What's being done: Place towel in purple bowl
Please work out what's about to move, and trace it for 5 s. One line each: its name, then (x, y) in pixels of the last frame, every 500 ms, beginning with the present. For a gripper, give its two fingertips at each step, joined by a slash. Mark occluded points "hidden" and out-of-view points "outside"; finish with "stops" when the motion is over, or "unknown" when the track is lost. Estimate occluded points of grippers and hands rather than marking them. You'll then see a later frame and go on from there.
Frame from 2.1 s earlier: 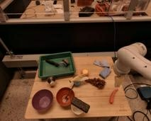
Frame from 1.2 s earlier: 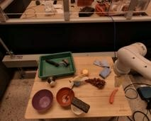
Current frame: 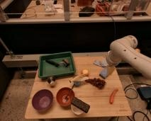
robot's right gripper: (110, 74)/(107, 58) (106, 70)/(103, 54) (104, 68)/(101, 53) (102, 67)/(99, 53) (100, 67)/(98, 52) (100, 66)/(98, 53) (100, 66)/(98, 53) (100, 66)/(98, 53) (100, 67)/(98, 54) (101, 67)/(98, 55) (101, 67)/(98, 55)

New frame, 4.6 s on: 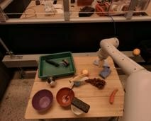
light blue towel: (102, 64) (102, 64) (102, 64) (102, 64) (102, 64) (102, 64) (102, 64) (101, 63) (99, 63) (96, 63) (94, 63)
robot's right gripper: (101, 67)/(98, 55) (101, 67)/(98, 55) (101, 67)/(98, 56) (101, 66)/(100, 55) (102, 67)/(102, 56) (104, 68)/(104, 58) (103, 69)/(104, 60) (103, 67)/(104, 62) (103, 65)/(104, 64) (103, 65)/(103, 64) (103, 63)/(103, 63)

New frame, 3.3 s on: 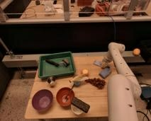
light blue towel: (101, 64) (99, 63) (97, 63) (95, 63) (93, 62) (91, 62) (89, 62) (87, 62) (85, 61) (83, 61) (81, 61)
robot's right gripper: (103, 68)/(104, 62) (103, 67)/(104, 63) (104, 65)/(104, 64) (104, 64)/(104, 63) (102, 62)/(102, 61) (100, 61)/(100, 60) (99, 59)/(99, 59) (97, 59)/(96, 58) (93, 58)/(93, 58) (90, 58)/(89, 58) (86, 59)/(85, 58)

